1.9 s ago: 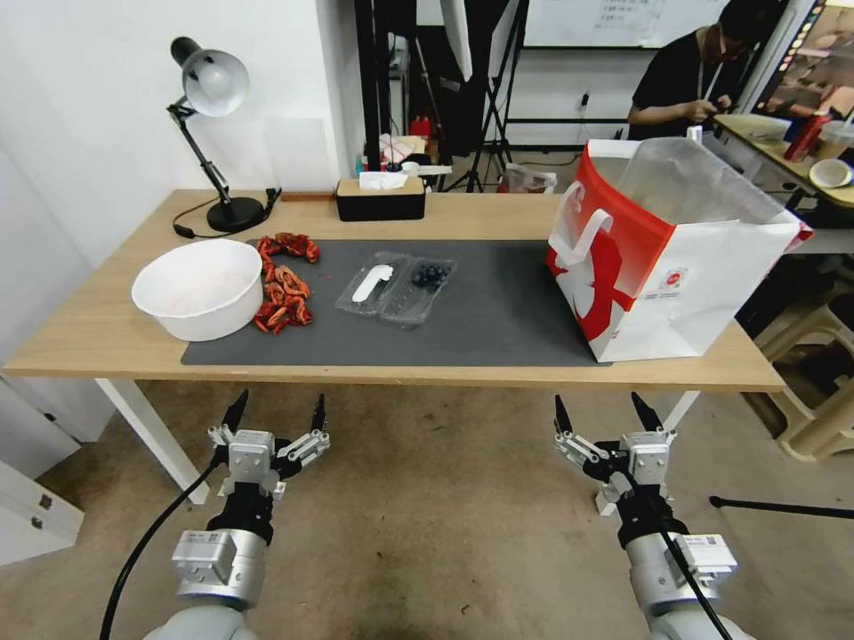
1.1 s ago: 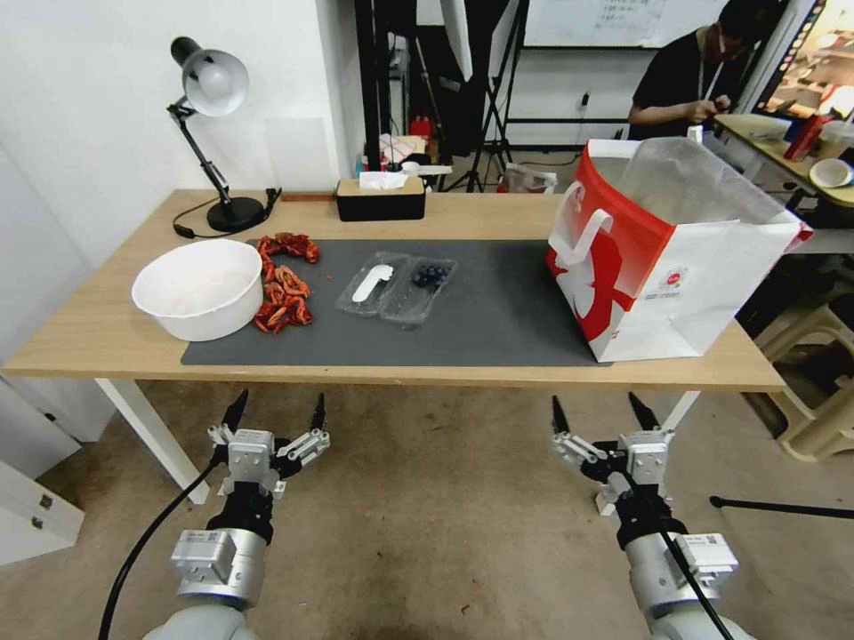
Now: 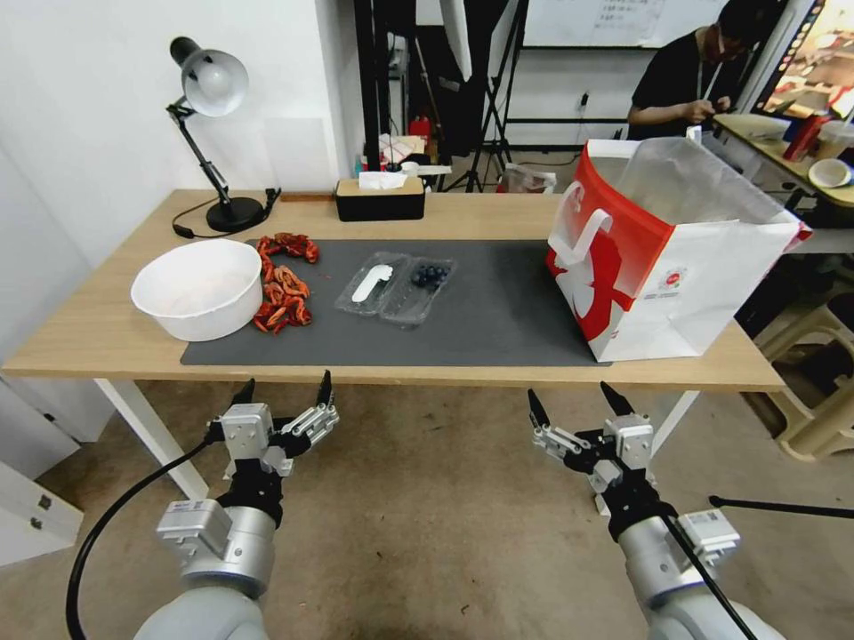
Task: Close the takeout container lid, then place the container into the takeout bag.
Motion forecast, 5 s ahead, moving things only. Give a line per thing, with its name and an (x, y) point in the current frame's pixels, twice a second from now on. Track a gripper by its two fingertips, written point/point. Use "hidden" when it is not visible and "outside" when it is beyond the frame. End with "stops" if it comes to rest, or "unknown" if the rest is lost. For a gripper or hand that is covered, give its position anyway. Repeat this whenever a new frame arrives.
robot's left gripper: (256, 381)/(328, 373) (254, 387)/(325, 379) (244, 394)/(314, 383) (241, 402)/(310, 389) (241, 400)/(310, 387) (241, 399)/(310, 386) (243, 401)/(312, 387) (242, 398)/(311, 384) (247, 396)/(316, 383) (259, 401)/(326, 389) (302, 389)/(355, 372)
robot's right gripper: (600, 383)/(531, 391) (559, 334)/(500, 343) (480, 292)/(427, 300) (453, 288)/(403, 292) (459, 302)/(409, 304) (477, 305)/(428, 304) (499, 302)/(450, 300) (505, 271)/(453, 274) (551, 315)/(492, 329) (571, 383)/(508, 398) (569, 398)/(504, 412)

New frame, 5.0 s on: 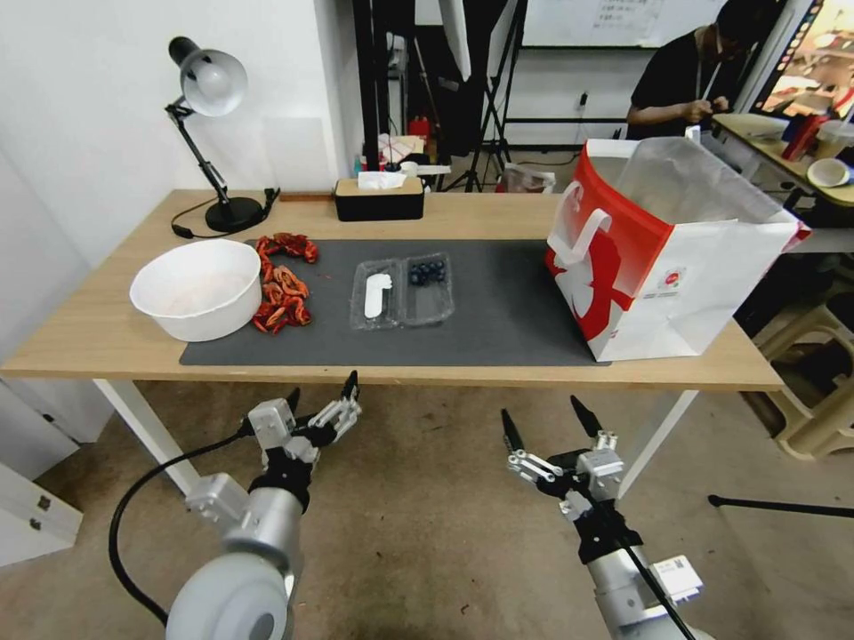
clear plastic takeout container: (403, 291) (403, 291) (403, 291) (403, 291) (403, 291) (408, 288) (422, 280) (430, 283) stops
robot's left gripper: (302, 389)/(355, 372) (368, 349)/(397, 315) (391, 329)/(423, 294) (389, 332)/(420, 297) (386, 333)/(417, 297) (388, 311)/(414, 273) (401, 284)/(430, 252) (439, 283)/(470, 255) (446, 300)/(464, 288) (447, 295)/(447, 295) (443, 298)/(443, 298)
robot's right gripper: (569, 398)/(504, 412) (563, 400)/(497, 416) (566, 408)/(500, 422) (566, 410)/(501, 424) (566, 413)/(501, 427) (563, 423)/(497, 439) (562, 425)/(497, 441) (564, 421)/(499, 435) (568, 392)/(506, 401) (554, 319)/(519, 304) (513, 287)/(484, 260)

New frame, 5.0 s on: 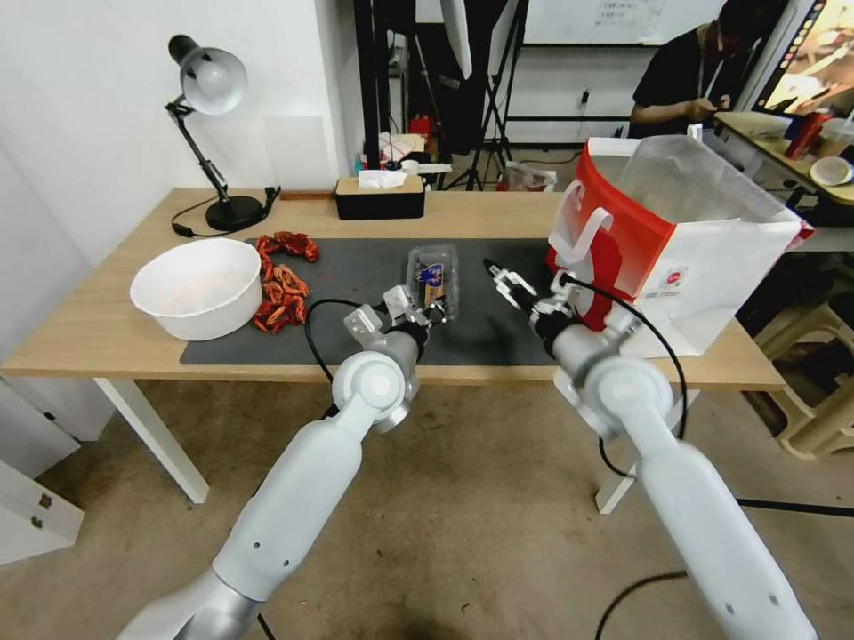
clear plastic takeout container: (432, 283) (431, 281) (432, 283) (431, 283) (430, 283) (430, 280) (424, 275) (442, 239) (555, 138) (663, 81) (723, 85)
robot's left gripper: (443, 298)/(443, 298) (433, 298)/(433, 298) (432, 299)/(432, 299) (428, 298)/(428, 298) (426, 295)/(427, 295) (403, 296)/(403, 296) (323, 333)/(337, 332) (289, 374)/(336, 374) (282, 394)/(341, 393) (287, 393)/(346, 392) (288, 393)/(347, 391)
robot's right gripper: (513, 287)/(484, 260) (473, 294)/(438, 272) (464, 300)/(429, 278) (452, 299)/(433, 288) (448, 297)/(448, 297) (449, 292)/(449, 292) (442, 284)/(442, 284) (460, 245)/(460, 245) (559, 128)/(559, 128) (726, 90)/(726, 90) (738, 136)/(728, 134)

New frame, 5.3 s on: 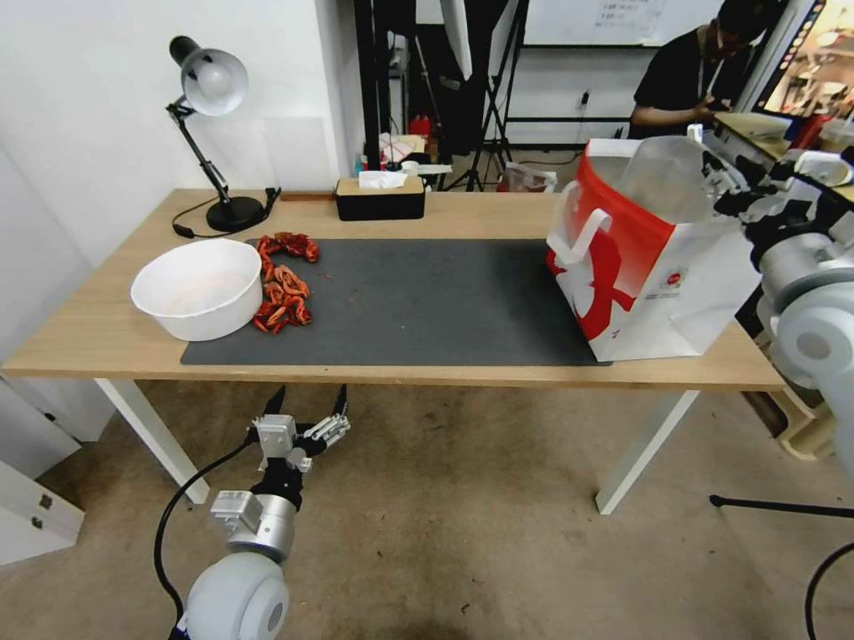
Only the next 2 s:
robot's right gripper: (746, 156)/(712, 152) (723, 193)/(646, 195) (665, 367)/(591, 370) (641, 415)/(575, 415) (640, 414)/(575, 414)

